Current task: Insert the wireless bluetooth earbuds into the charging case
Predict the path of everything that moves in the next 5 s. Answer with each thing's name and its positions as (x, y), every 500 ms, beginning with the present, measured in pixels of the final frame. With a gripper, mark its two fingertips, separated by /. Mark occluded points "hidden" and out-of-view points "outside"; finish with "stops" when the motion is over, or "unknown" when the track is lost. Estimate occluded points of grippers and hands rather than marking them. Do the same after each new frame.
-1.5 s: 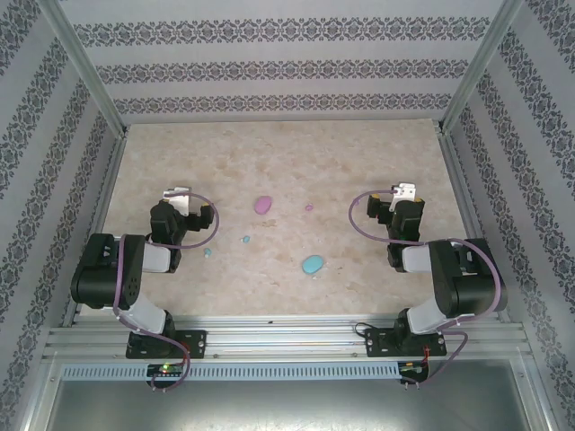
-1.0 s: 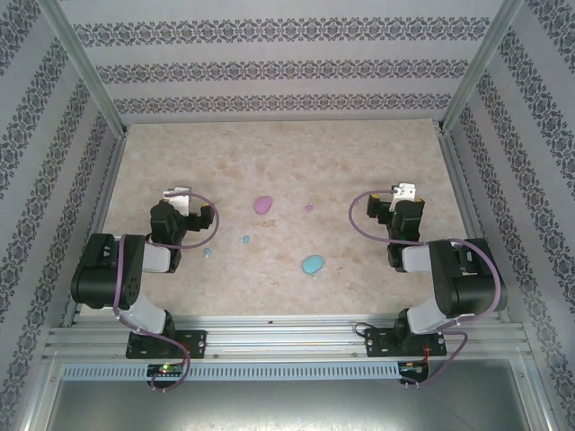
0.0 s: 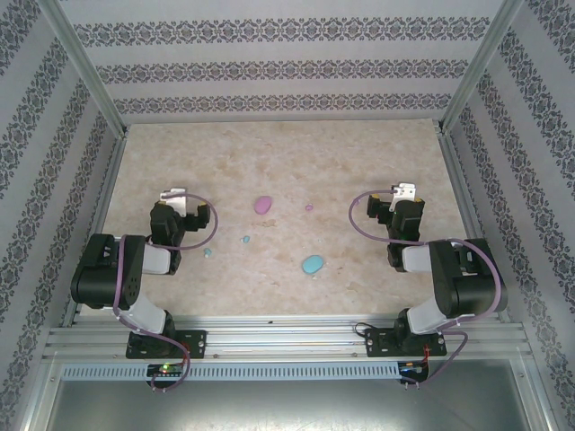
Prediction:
pink charging case: (263, 205) (263, 205) (263, 205) hidden hidden (270, 208) (278, 204) (288, 200) (296, 196) stops
robot's left gripper: (171, 201)/(202, 202) (155, 180)/(187, 177) (198, 194)/(225, 194) (250, 205)/(270, 211) (252, 207)/(269, 213) (260, 210)/(268, 215) (276, 202)/(282, 207) (285, 195)/(290, 200) (290, 197)/(294, 202) (281, 184)/(293, 194) (240, 181)/(269, 191)
robot's right gripper: (378, 195)/(409, 198) (366, 164)/(399, 165) (310, 189)/(338, 189) (313, 192)/(340, 198) (325, 194)/(349, 204) (321, 188)/(341, 198) (301, 187)/(318, 199) (290, 192)/(303, 203) (290, 192)/(295, 197) (299, 191)/(302, 196) (296, 191)/(300, 195)

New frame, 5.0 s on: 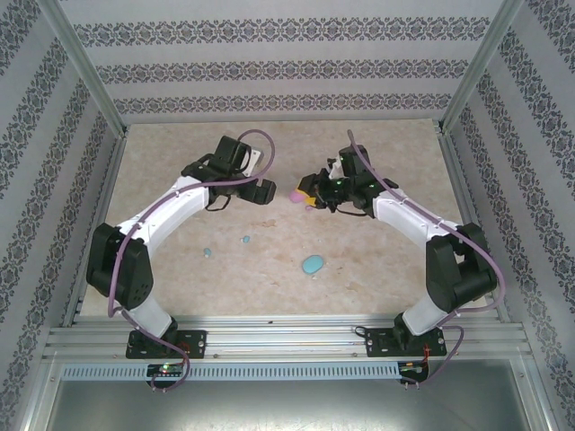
pink charging case: (298, 196) (297, 191) (297, 186) (296, 181) (299, 181) (299, 181) (299, 179) (300, 178) (285, 174) (283, 178) (280, 178)
robot's left gripper: (240, 182)/(269, 192) (254, 192)/(276, 205) (281, 193)/(289, 205) (285, 185)/(290, 194) (291, 176)/(295, 187) (298, 179)/(301, 187) (299, 179)/(301, 185) (299, 179)/(301, 186) (284, 176)/(284, 182) (282, 181)/(282, 187) (281, 183)/(281, 188)
robot's right gripper: (297, 190)/(300, 195) (292, 189)/(295, 194) (291, 180)/(293, 186) (296, 176)/(297, 182) (302, 178)/(303, 184) (299, 176)/(300, 183) (299, 175)/(299, 182) (305, 167)/(308, 184) (304, 179)/(316, 173) (290, 186)/(296, 180) (284, 185)/(289, 180)

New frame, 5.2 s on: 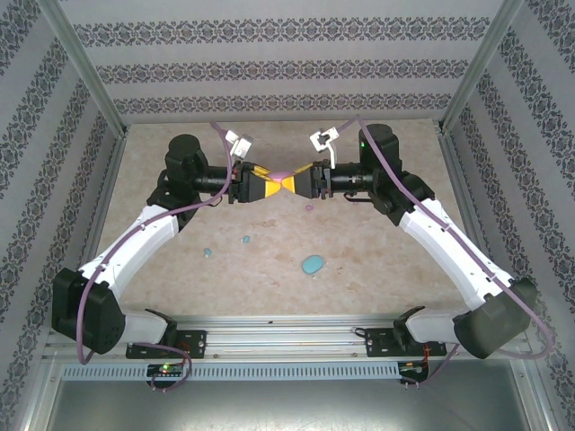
robot's right gripper: (284, 183)/(287, 180) (282, 177)/(286, 176) (280, 177)/(284, 175) (281, 183)/(285, 179) (279, 183)/(282, 180) (276, 176)/(279, 176) (276, 173)/(280, 176) (276, 169)/(278, 171) (276, 161)/(279, 163) (277, 158)/(278, 159) (280, 157)/(284, 157)

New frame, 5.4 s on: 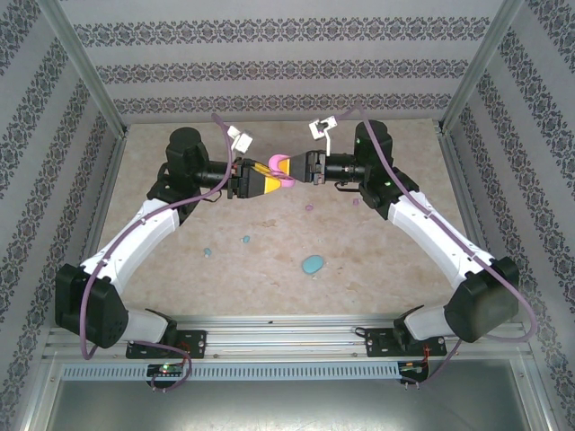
robot's left gripper: (280, 179)/(279, 183) (267, 181)/(270, 201) (264, 184)/(266, 211) (269, 174)/(272, 199) (274, 181)/(277, 206) (280, 179)/(283, 198) (281, 179)/(283, 196) (282, 177)/(285, 196) (284, 182)/(285, 195) stops
robot's right gripper: (279, 167)/(282, 166) (278, 174)/(279, 173) (284, 177)/(285, 175) (280, 173)/(281, 171) (283, 170)/(283, 168) (281, 172)/(282, 170) stops

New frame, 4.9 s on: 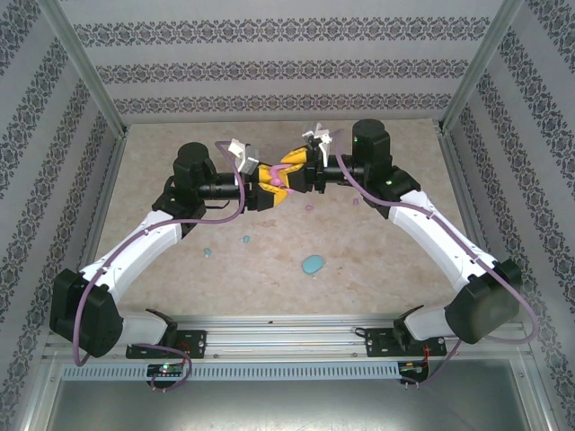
robot's left gripper: (284, 179)/(286, 192) (283, 175)/(286, 186) (284, 177)/(286, 190) (283, 176)/(286, 196) (283, 178)/(286, 194) (284, 181)/(285, 192) (282, 180)/(283, 190) (278, 176)/(281, 186) (274, 180)/(278, 189) (273, 184)/(276, 193) (272, 188)/(276, 196)
robot's right gripper: (278, 174)/(281, 164) (279, 172)/(282, 165) (280, 165)/(281, 163) (278, 166)/(278, 164) (278, 168)/(279, 166) (279, 168)/(280, 164) (277, 171)/(282, 160) (288, 162)/(296, 156) (316, 159)/(326, 163) (303, 177)/(307, 178) (304, 193)/(306, 194)

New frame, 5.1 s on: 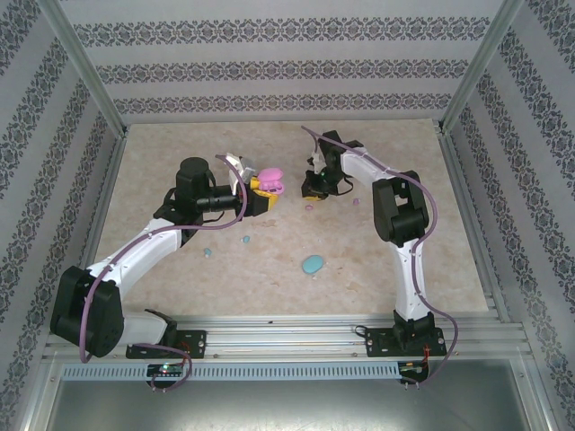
pink earbud: (309, 207) (308, 210) (307, 210) (308, 210) (308, 210) (308, 210) (309, 211) (315, 209) (323, 193) (300, 183) (276, 176)
robot's right gripper: (305, 197)/(308, 198) (309, 205)/(311, 206) (310, 207)/(313, 208) (302, 194)/(311, 193) (302, 203)/(310, 200) (304, 208)/(311, 205) (306, 212)/(310, 210) (312, 208)/(314, 208) (318, 189)/(320, 189) (302, 183)/(304, 183) (272, 170)/(274, 170)

